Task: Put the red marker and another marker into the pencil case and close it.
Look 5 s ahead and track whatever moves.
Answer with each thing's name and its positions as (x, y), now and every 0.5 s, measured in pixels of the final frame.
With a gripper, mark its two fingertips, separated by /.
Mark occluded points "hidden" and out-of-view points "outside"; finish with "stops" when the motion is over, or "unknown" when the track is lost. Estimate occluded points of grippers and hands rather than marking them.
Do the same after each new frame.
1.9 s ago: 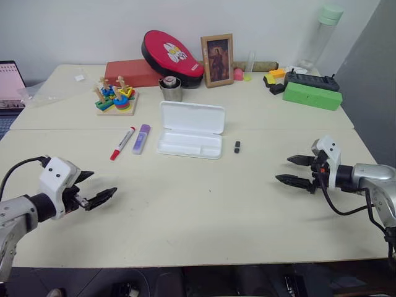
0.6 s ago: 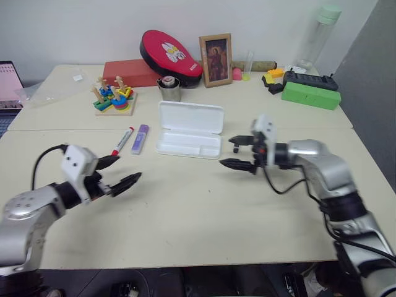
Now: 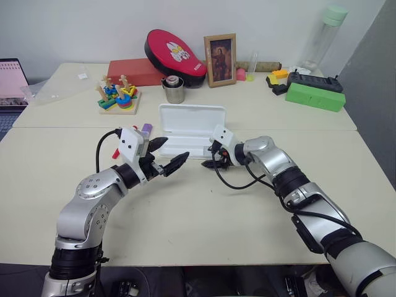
white plastic pencil case: (192, 131) (195, 134) (187, 157) (184, 163) stops
red and white marker: (124, 143) (124, 143) (124, 143) (124, 143) (124, 143) (124, 143) (102, 133) (185, 153) (182, 170) stops
left gripper: (168, 138)/(189, 152) (165, 139)/(186, 153) (159, 146)/(180, 160) (109, 152)/(135, 159) (104, 151)/(129, 155) (113, 149)/(127, 151) (99, 142)/(105, 142) (169, 155)/(173, 163) (171, 167)/(174, 174) (150, 147)/(162, 152) (129, 126)/(151, 130)
right gripper: (208, 149)/(201, 164) (205, 157)/(201, 164) (201, 181)/(200, 186) (194, 145)/(189, 167) (195, 118)/(184, 143) (197, 107)/(184, 132) (202, 103)/(189, 128) (228, 113)/(221, 141) (226, 119)/(218, 148) (221, 114)/(212, 143) (216, 109)/(207, 138)

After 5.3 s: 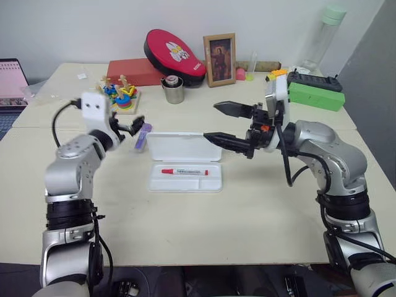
purple highlighter: (142, 139) (143, 138) (145, 137) (164, 165) (176, 183) stops
small black eraser: (237, 147) (237, 147) (237, 147) (237, 147) (237, 147) (237, 147) (237, 147) (238, 147) (239, 147) hidden (206, 173)
left gripper: (116, 114)/(144, 116) (129, 133)/(147, 136) (139, 143)/(147, 145) (154, 164)/(158, 173) (165, 177)/(166, 190) (169, 175)/(170, 192) (183, 156)/(188, 181) (199, 129)/(214, 156) (201, 123)/(218, 147) (189, 136)/(204, 161) (160, 167)/(172, 192)
right gripper: (213, 106)/(203, 135) (211, 106)/(201, 136) (212, 106)/(201, 135) (226, 109)/(217, 139) (233, 114)/(226, 144) (233, 121)/(224, 148) (237, 129)/(224, 149) (241, 140)/(229, 151) (244, 137)/(239, 141) (236, 140)/(232, 144) (207, 168)/(204, 176)

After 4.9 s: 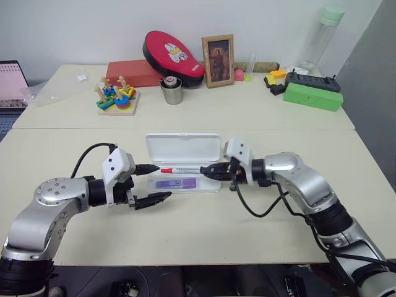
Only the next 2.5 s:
white plastic pencil case: (184, 163) (184, 163) (184, 163) (182, 168) (180, 177) (182, 177)
small black eraser: (206, 171) (207, 184) (206, 186) (206, 186) (206, 186) hidden
left gripper: (160, 168)/(172, 193) (160, 165)/(173, 190) (144, 147)/(162, 167) (125, 144)/(147, 160) (121, 161)/(143, 178) (100, 157)/(125, 167)
right gripper: (207, 166)/(203, 174) (208, 175)/(207, 187) (203, 142)/(200, 159) (199, 133)/(196, 136) (206, 161)/(204, 166) (229, 158)/(227, 163)

